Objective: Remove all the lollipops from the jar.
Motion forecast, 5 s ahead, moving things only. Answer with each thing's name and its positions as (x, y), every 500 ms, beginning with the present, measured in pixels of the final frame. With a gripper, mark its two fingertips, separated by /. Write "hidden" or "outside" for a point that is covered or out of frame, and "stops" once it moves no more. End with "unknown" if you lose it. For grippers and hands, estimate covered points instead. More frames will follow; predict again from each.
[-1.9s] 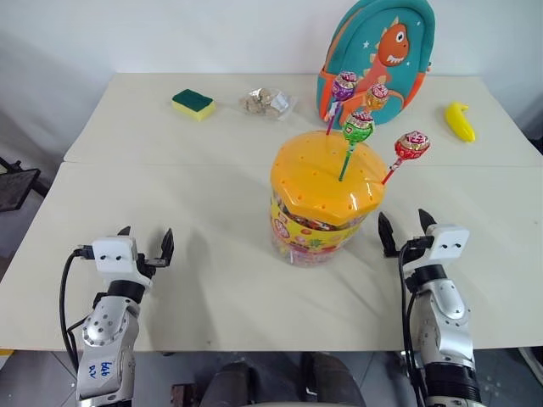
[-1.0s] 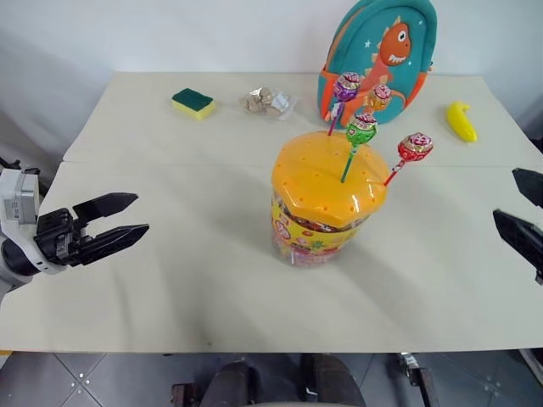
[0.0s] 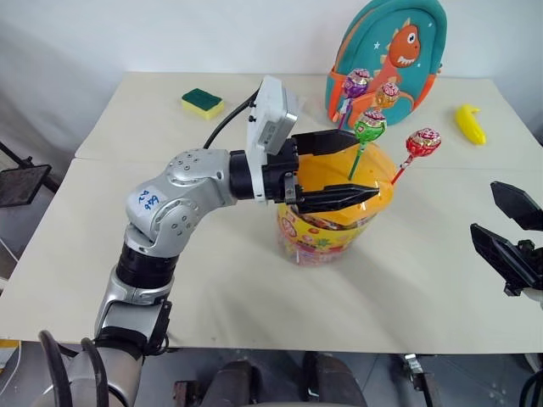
green lollipop: (366, 139) (364, 139) (240, 141) (142, 209) (115, 256) (123, 257) (126, 258) (131, 257) (126, 261) (131, 257) (129, 258)
purple lollipop: (352, 95) (356, 99) (352, 101) (353, 102) (348, 102) (355, 101) (358, 100) (364, 102) (211, 56) (88, 225) (83, 263)
red lollipop: (417, 152) (421, 158) (412, 163) (412, 166) (406, 165) (413, 165) (415, 164) (422, 165) (416, 165) (423, 168) (422, 168)
orange lollipop: (383, 106) (387, 107) (384, 111) (387, 114) (380, 113) (387, 113) (389, 113) (395, 114) (389, 114) (398, 116) (398, 116)
left gripper: (361, 139)/(379, 191) (373, 151)/(378, 156) (254, 149)/(258, 153) (152, 213)/(155, 215) (152, 229)/(155, 240) (245, 147)/(249, 182) (333, 96)/(339, 133) (367, 107)/(372, 114) (215, 59)/(218, 64) (92, 223)/(95, 226) (77, 254)/(88, 261)
right gripper: (471, 225)/(491, 182) (477, 226)/(494, 179) (463, 232)/(477, 176) (442, 249)/(451, 190) (448, 250)/(459, 195) (490, 225)/(511, 177) (509, 214)/(538, 163) (491, 226)/(518, 174) (471, 222)/(484, 163) (440, 266)/(436, 201) (437, 266)/(433, 207)

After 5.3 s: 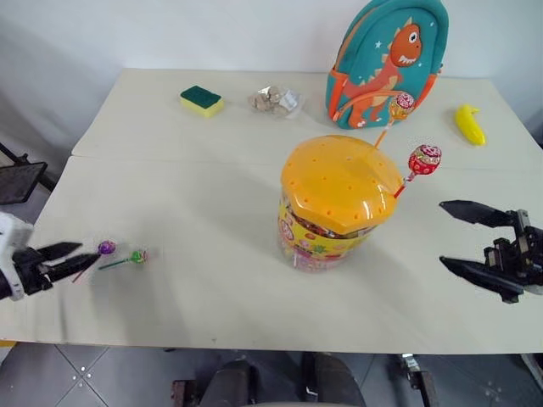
red lollipop: (419, 167) (419, 167) (427, 163) (450, 178) (478, 234) (477, 257) (475, 256) (478, 258) (480, 259) (478, 258) (464, 247)
orange lollipop: (396, 116) (396, 116) (398, 118) (400, 119) (400, 119) (396, 118) (398, 119) (402, 122) (469, 111) (513, 158) (484, 230)
left gripper: (82, 244)/(100, 255) (136, 183)/(144, 213) (202, 186)/(203, 226) (222, 187)/(221, 229) (237, 193)/(234, 235) (233, 185)/(232, 227) (212, 167)/(216, 206) (203, 164)/(210, 200) (217, 169)/(221, 207) (231, 183)/(233, 221) (231, 194)/(235, 228)
right gripper: (440, 258)/(439, 203) (417, 226)/(420, 173) (403, 188)/(406, 155) (430, 181)/(433, 175) (465, 235)/(468, 231) (474, 233)/(483, 223) (428, 175)/(445, 152) (359, 138)/(368, 121) (428, 118)/(433, 110) (482, 161)/(489, 153) (478, 231)/(499, 218)

